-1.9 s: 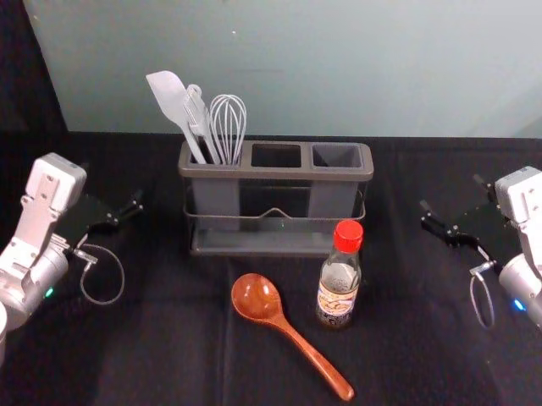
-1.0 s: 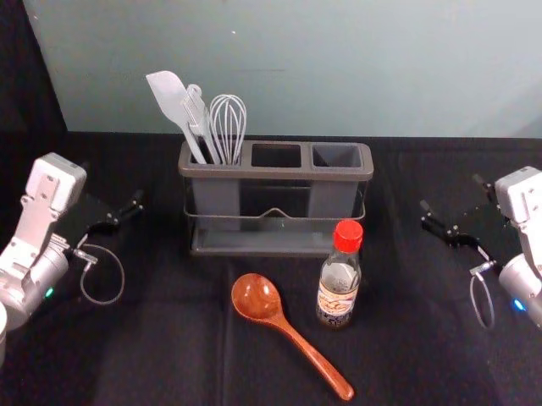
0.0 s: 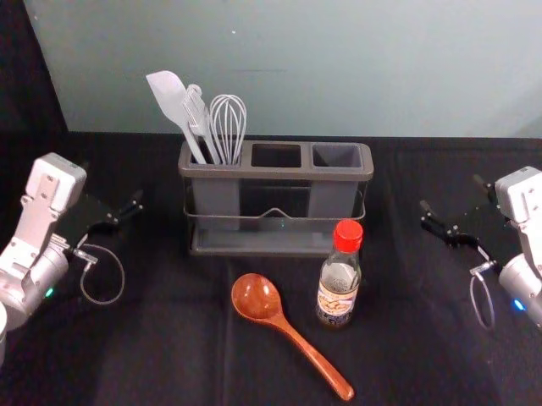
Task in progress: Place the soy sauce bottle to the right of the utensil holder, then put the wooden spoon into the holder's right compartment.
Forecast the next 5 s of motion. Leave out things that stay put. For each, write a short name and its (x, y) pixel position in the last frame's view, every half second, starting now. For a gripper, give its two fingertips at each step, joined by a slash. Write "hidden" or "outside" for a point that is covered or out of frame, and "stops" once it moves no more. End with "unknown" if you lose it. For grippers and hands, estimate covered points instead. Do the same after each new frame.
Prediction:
robot's right gripper: (424, 207)/(473, 182) (424, 207)/(473, 182) (441, 211)/(493, 186) (449, 249)/(497, 218) (413, 290)/(449, 246) (371, 301)/(403, 248) (341, 283)/(373, 234) (326, 261)/(359, 218) (315, 254)/(348, 213) (317, 252)/(347, 214) (326, 241)/(340, 224)

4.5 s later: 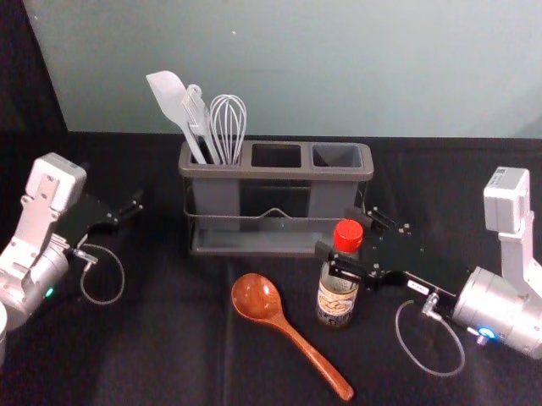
soy sauce bottle with red cap: (340, 277) (341, 274) (354, 271) (397, 249) (440, 226) (418, 210) (396, 194) stops
robot's right gripper: (317, 252)/(347, 214) (326, 241)/(340, 224) (339, 238)/(352, 222) (401, 221)/(416, 206) (433, 188)/(449, 176) (405, 168)/(421, 158) (387, 158)/(403, 148) (388, 157)/(404, 147) (390, 161)/(406, 151) (387, 163)/(403, 154) (384, 166)/(404, 154)

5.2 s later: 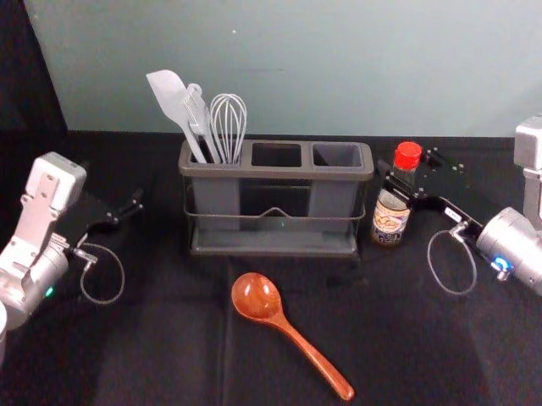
robot's right gripper: (380, 168)/(408, 151) (375, 172)/(415, 147) (379, 171)/(420, 145) (402, 171)/(446, 142) (377, 236)/(417, 193) (312, 315)/(344, 269) (279, 335)/(311, 293) (254, 325)/(286, 283) (243, 323)/(276, 283) (240, 325)/(273, 285) (236, 322)/(269, 282)

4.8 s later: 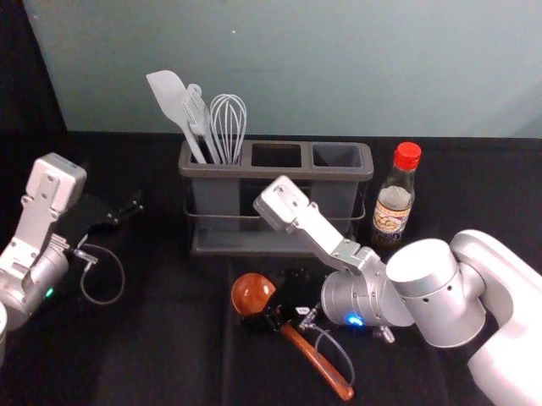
wooden spoon: (286, 329) (286, 329) (286, 328) (282, 317) (286, 244) (317, 146) (340, 74) (341, 60) (337, 68) (333, 76) (333, 91)
robot's right gripper: (238, 324)/(271, 284) (235, 320)/(268, 280) (237, 318)/(265, 283) (235, 312)/(263, 277) (227, 232)/(259, 191) (279, 106)/(323, 65) (306, 33)/(354, 2) (303, 20)/outside (297, 22)/outside (294, 35)/(339, 4) (294, 53)/(338, 22)

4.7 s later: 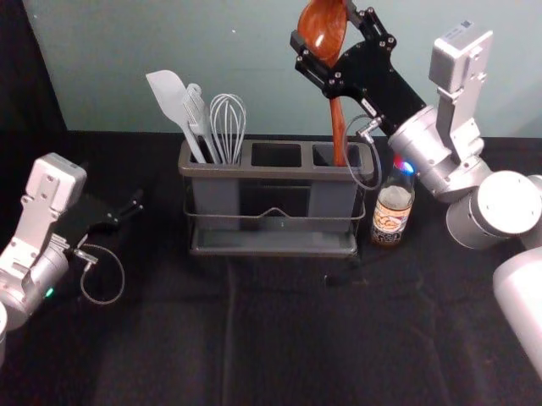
wooden spoon: (332, 79) (333, 99) (335, 119) (333, 130) (332, 140) (330, 149) (324, 154) stops
robot's right gripper: (294, 39)/(339, 8) (295, 64)/(338, 33) (303, 81)/(346, 52) (303, 98)/(345, 69) (305, 110)/(346, 83) (306, 112)/(346, 85) (302, 115)/(350, 83) (309, 105)/(359, 72) (364, 104)/(422, 79) (432, 150)/(493, 136) (456, 201)/(514, 193)

